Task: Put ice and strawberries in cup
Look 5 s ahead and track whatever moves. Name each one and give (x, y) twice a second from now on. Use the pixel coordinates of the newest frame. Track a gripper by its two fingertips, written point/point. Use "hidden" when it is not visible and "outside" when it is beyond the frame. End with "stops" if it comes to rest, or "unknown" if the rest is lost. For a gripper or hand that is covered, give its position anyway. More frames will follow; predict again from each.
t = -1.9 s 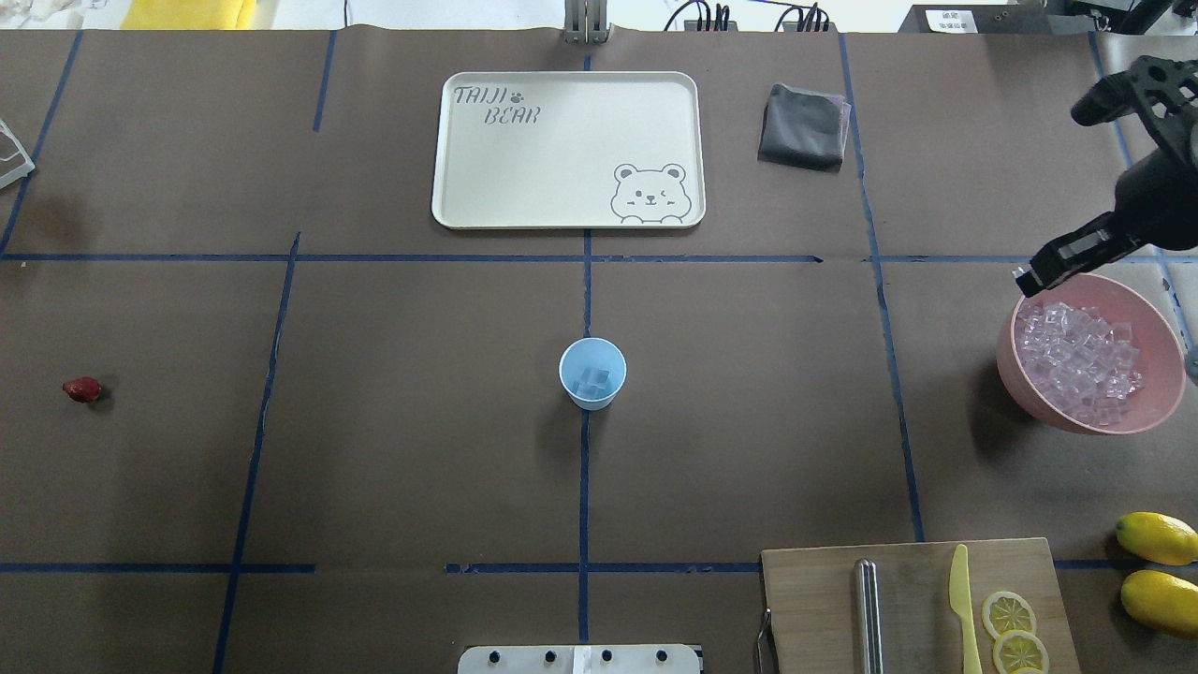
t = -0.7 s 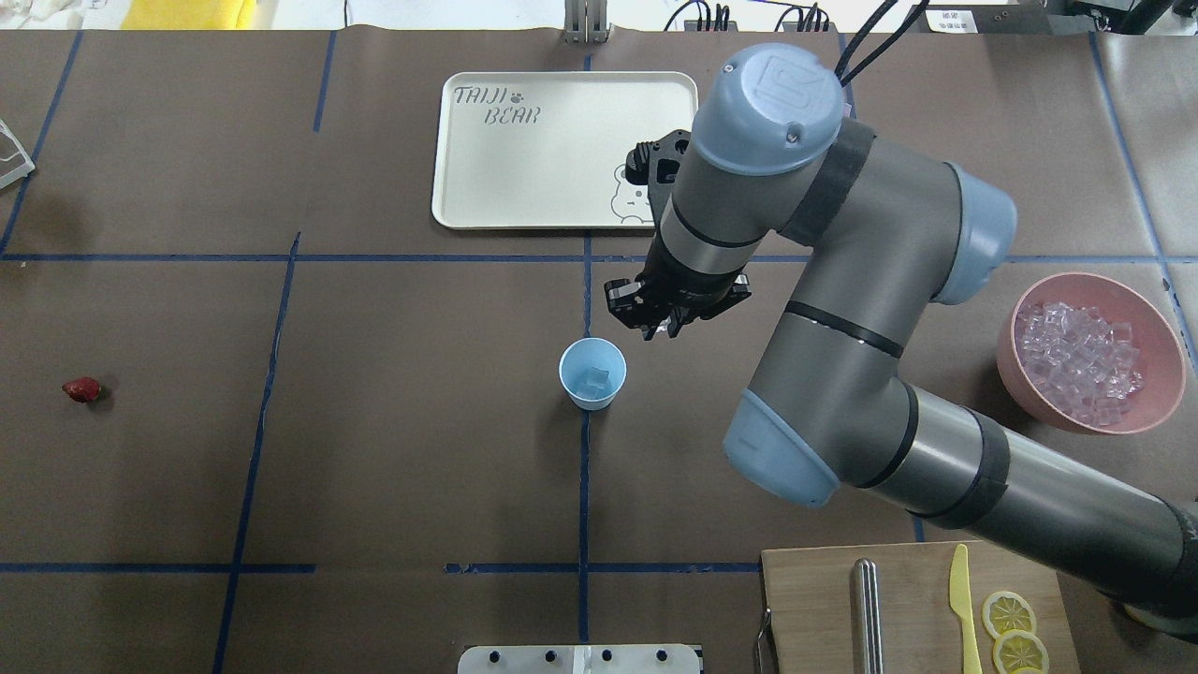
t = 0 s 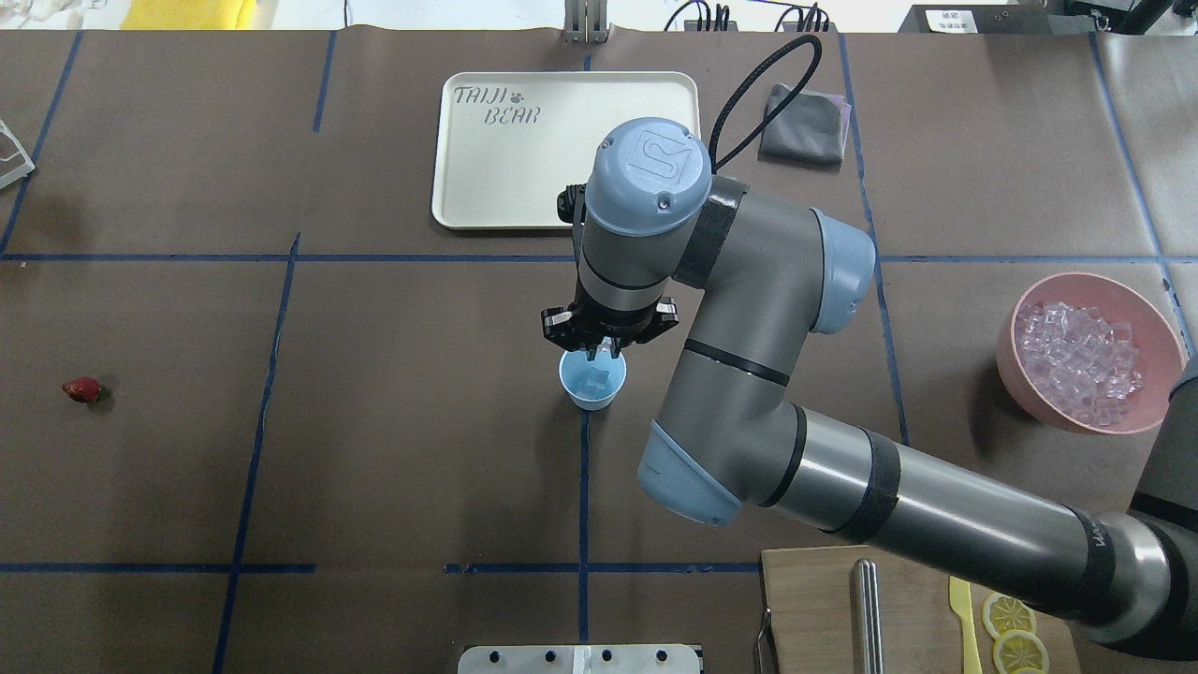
clear ice cube: (603, 352) (596, 367) (595, 371) stops
robot's left gripper: outside outside outside outside outside outside outside outside outside/(38, 353) (22, 374)/(95, 371) (45, 380)/(115, 377)
robot's right gripper: (594, 351)/(612, 349) (585, 368)/(603, 365) (583, 371)/(601, 368) (582, 370)/(603, 368) (578, 370)/(605, 367) (566, 361)/(620, 355) (587, 323)/(668, 316) (703, 260)/(785, 245) (807, 209)/(886, 190) (828, 203)/(907, 183) (830, 202)/(909, 182)

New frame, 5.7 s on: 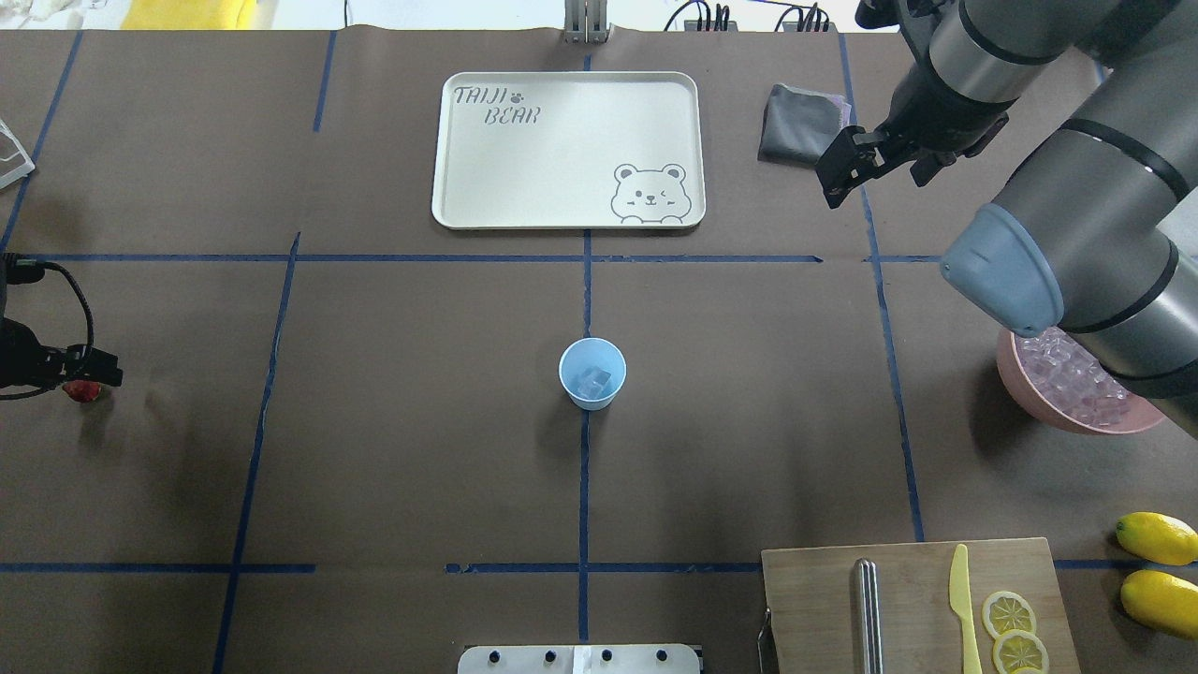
red strawberry: (82, 389) (83, 390) (84, 391) (82, 388) (78, 382) (72, 363) (135, 330) (281, 320) (428, 313) (520, 327) (567, 344)
robot's left gripper: (58, 384)/(121, 381) (63, 387)/(116, 385) (77, 390)/(101, 389) (82, 394)/(103, 393) (87, 385)/(108, 384) (51, 364)/(76, 363) (96, 302)/(125, 302) (284, 324)/(312, 323) (429, 308)/(455, 306) (519, 325)/(544, 323) (556, 346)/(581, 343)
robot's right gripper: (832, 200)/(911, 180) (833, 200)/(913, 180) (834, 200)/(913, 180) (836, 197)/(916, 177) (860, 185)/(942, 167) (923, 170)/(1005, 148) (1056, 163)/(1136, 131) (1177, 186)/outside outside outside outside

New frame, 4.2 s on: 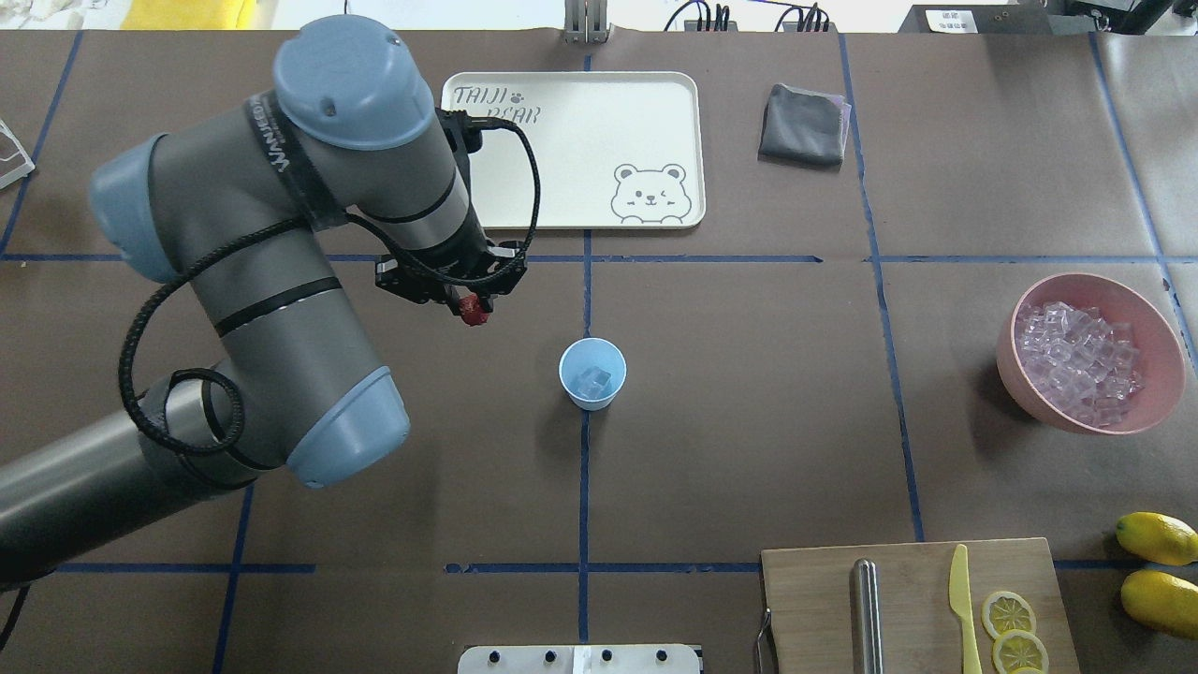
red strawberry: (474, 311) (541, 334) (575, 347) (587, 350) (591, 360) (597, 367) stops
robot's left gripper: (463, 308)/(490, 306) (534, 332)/(559, 329) (564, 346)/(589, 343) (578, 348)/(602, 346) (581, 358)/(606, 355) (560, 363)/(630, 357) (550, 353)/(628, 346) (460, 294)/(540, 295) (275, 230)/(356, 242) (36, 205)/(124, 225) outside

